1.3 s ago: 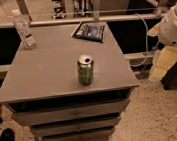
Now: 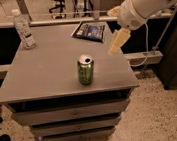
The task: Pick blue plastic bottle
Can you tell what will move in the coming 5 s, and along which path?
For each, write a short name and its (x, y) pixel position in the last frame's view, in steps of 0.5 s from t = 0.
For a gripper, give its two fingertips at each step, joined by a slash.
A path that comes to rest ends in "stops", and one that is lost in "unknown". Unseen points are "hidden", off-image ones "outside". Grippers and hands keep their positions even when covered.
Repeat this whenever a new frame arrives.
robot gripper: (112, 53)/(108, 13) (95, 46)/(93, 8) (79, 39)/(78, 3) (68, 34)/(67, 0) (57, 35)/(62, 1) (41, 35)/(54, 2) (27, 33)/(45, 4) (17, 34)/(36, 9) (11, 36)/(30, 14) (11, 36)/(29, 16) (15, 34)/(30, 17)

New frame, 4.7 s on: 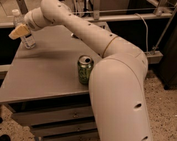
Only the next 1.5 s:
clear plastic water bottle: (24, 30) (28, 28) (31, 25) (33, 24)
robot gripper: (11, 37)/(28, 16) (17, 33)/(31, 17) (23, 29)/(33, 17) (27, 26)/(35, 17)

